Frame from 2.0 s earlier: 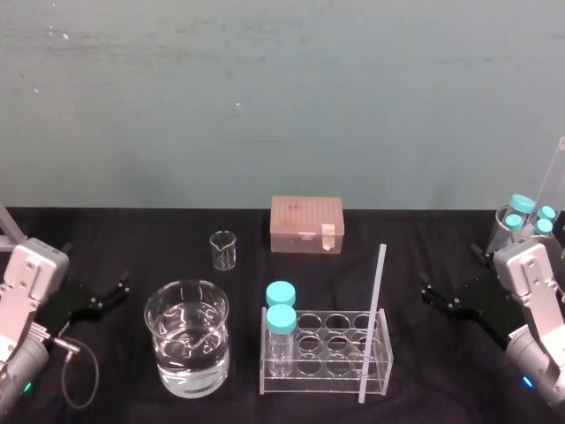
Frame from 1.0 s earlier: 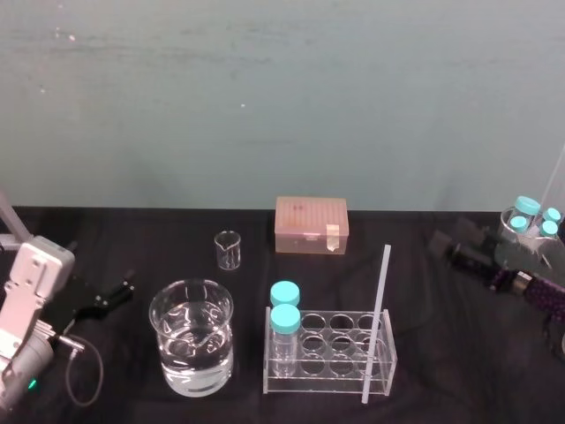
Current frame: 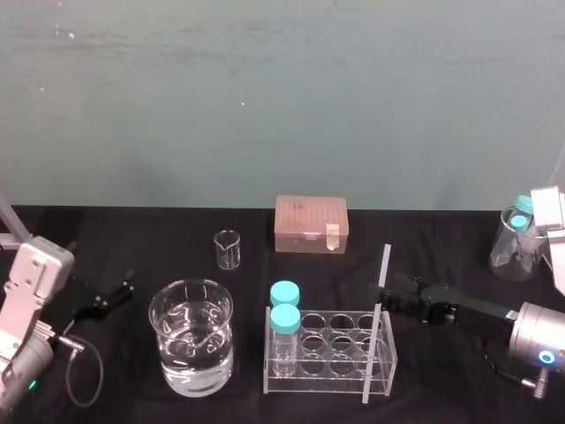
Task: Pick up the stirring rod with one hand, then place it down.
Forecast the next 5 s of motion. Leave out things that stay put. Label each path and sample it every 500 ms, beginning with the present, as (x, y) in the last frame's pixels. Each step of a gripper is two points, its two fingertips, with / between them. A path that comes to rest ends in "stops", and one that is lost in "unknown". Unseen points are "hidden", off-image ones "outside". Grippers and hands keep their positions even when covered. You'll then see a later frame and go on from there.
white stirring rod: (376, 323) (376, 323) (376, 323) (376, 323) (375, 324) (379, 300) (385, 259) (391, 215) (395, 178) (390, 180) (390, 180)
robot's right gripper: (364, 287)/(389, 278) (356, 289)/(380, 279) (357, 287)/(381, 279) (360, 286)/(376, 280) (369, 284)/(373, 283) (373, 270)/(375, 269) (390, 198)/(393, 196) (399, 153)/(402, 152) (391, 146)/(394, 144) stops

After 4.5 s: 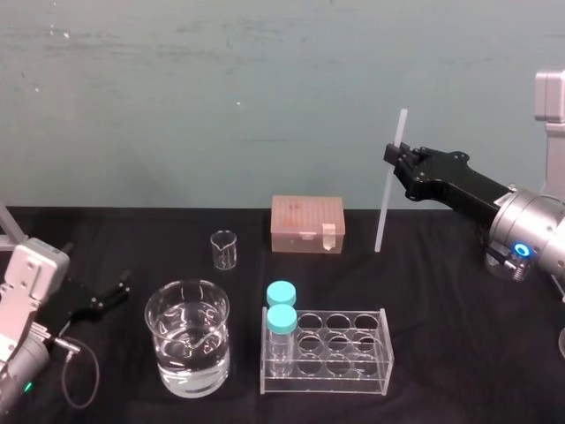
white stirring rod: (390, 180) (390, 180) (390, 180) (390, 180) (390, 180) (392, 181) (394, 181) (396, 173) (392, 202) (394, 262) (386, 281)
robot's right gripper: (390, 148)/(394, 146) (390, 148)/(394, 146) (390, 147)/(394, 146) (390, 148)/(394, 146) (390, 147)/(394, 146) (390, 147)/(394, 146) (390, 147)/(394, 146) (390, 146)/(394, 144) (385, 152)/(388, 150) (388, 235)/(391, 232) (377, 251)/(380, 248)

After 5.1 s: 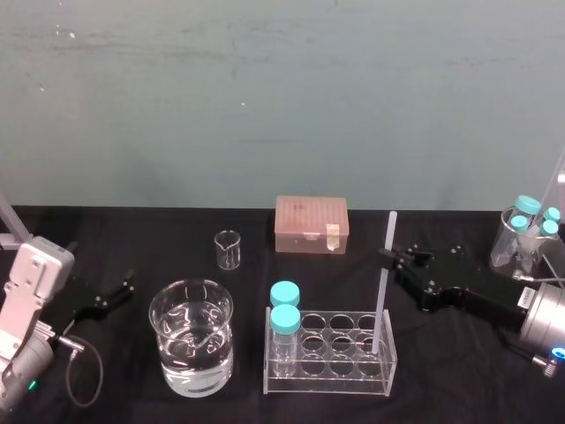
white stirring rod: (383, 283) (380, 302) (376, 308) (372, 314) (367, 315) (363, 316) (361, 317) (360, 318) stops
robot's right gripper: (376, 252)/(379, 249) (371, 273)/(374, 270) (363, 282)/(366, 279) (364, 284)/(367, 282) (359, 286)/(367, 277) (350, 293)/(372, 270) (348, 296)/(376, 267) (353, 225)/(371, 190) (393, 135)/(435, 121) (408, 173)/(452, 168) (387, 199)/(428, 195)

